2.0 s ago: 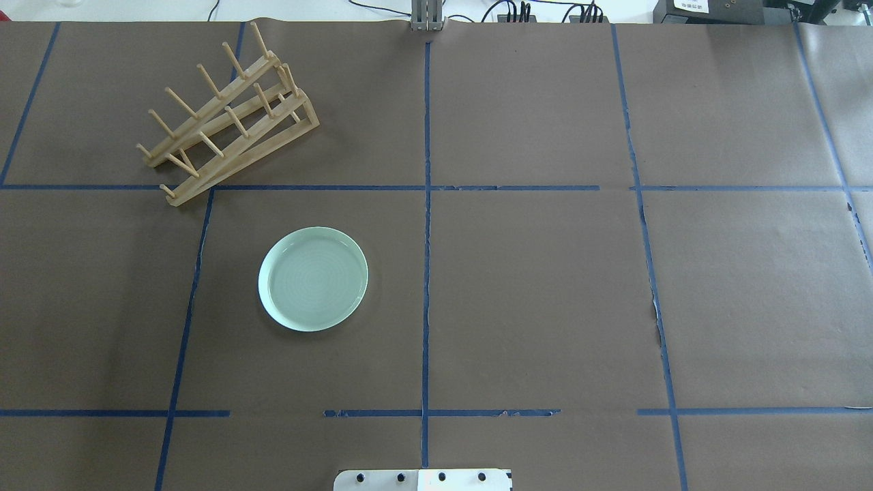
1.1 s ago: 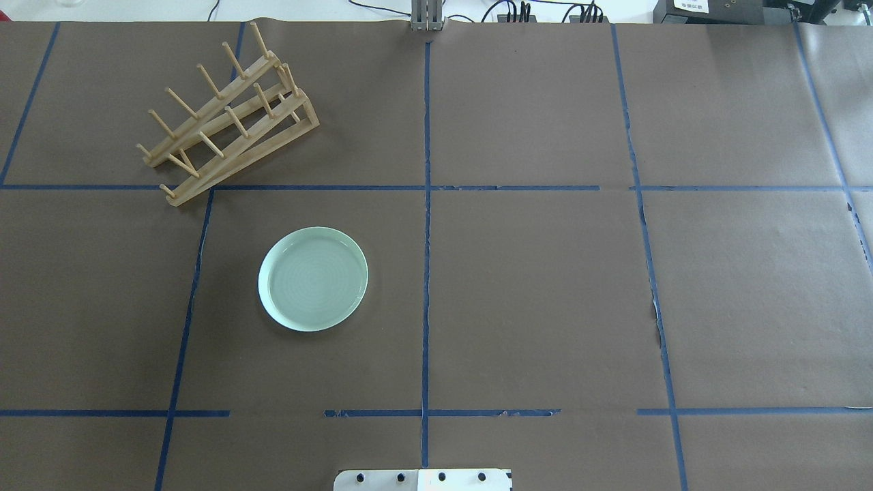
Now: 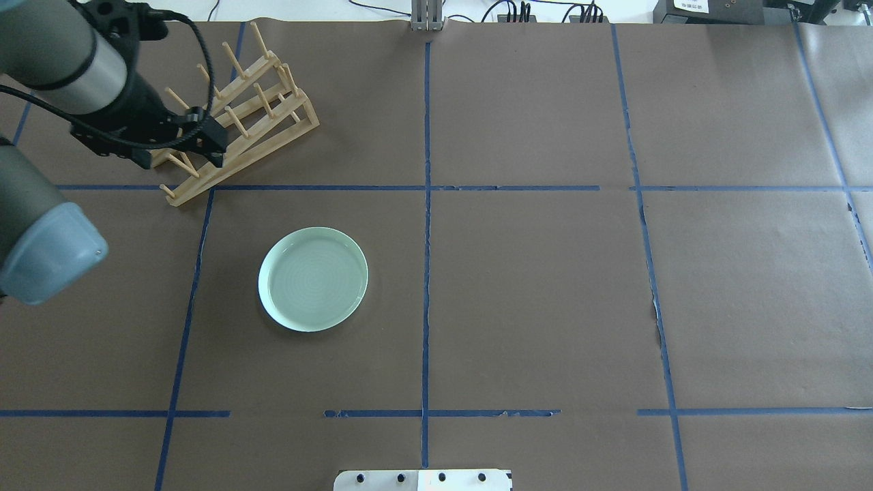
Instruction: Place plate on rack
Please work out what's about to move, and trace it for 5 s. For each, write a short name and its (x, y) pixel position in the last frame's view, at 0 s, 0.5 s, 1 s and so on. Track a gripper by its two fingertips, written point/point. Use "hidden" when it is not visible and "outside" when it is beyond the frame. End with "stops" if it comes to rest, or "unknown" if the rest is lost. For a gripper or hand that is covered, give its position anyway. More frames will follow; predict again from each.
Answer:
pale green plate: (314, 280) (314, 280) (314, 280) (314, 280) (314, 280) (314, 280) (314, 281) (312, 284) (297, 272) (252, 199) (213, 102)
robot's left gripper: (157, 165)/(222, 164) (272, 207)/(332, 203) (320, 238)/(373, 233) (335, 262)/(386, 257) (336, 274)/(384, 269) (345, 279)/(380, 276) (355, 283)/(376, 282) (365, 283)/(367, 283) (356, 271)/(358, 271) (308, 174)/(310, 174) (257, 52)/(259, 51)

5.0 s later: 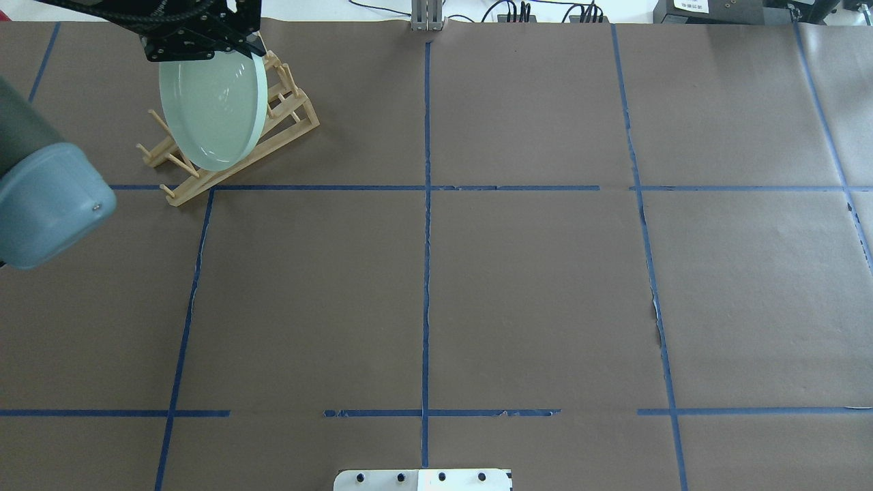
pale green plate: (213, 102) (207, 89) (205, 78) (207, 50) (220, 23) (221, 3) (227, 2) (234, 5) (237, 9) (243, 13) (248, 20)
robot's left gripper: (257, 52)/(259, 51) (217, 30)/(218, 28) (185, 14)/(185, 12) outside outside outside outside outside outside outside outside

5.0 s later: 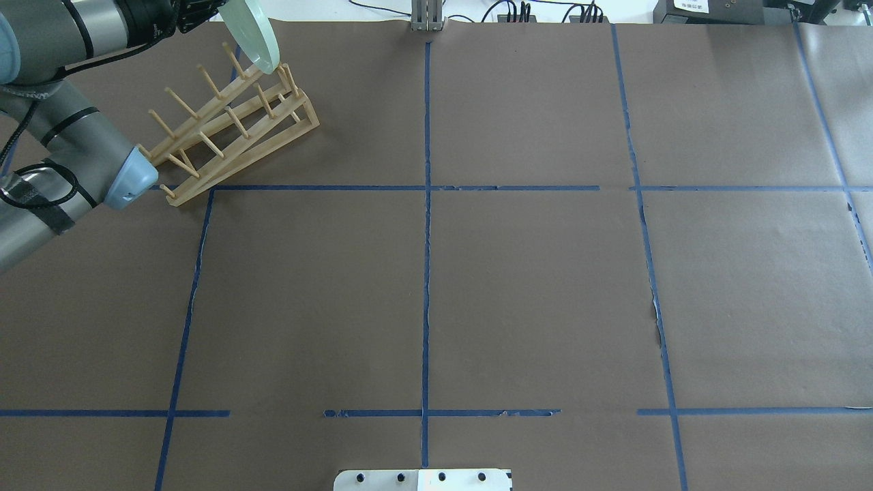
pale green plate: (248, 20) (256, 38) (255, 45) (254, 51) (258, 56) stops
robot's left gripper: outside (257, 8)/(257, 7) (255, 16)/(255, 15) (254, 23)/(254, 22) (250, 31)/(258, 19) (233, 40)/(255, 11) (189, 26)/(222, 6) (79, 46)/(120, 38) outside/(40, 80) outside outside

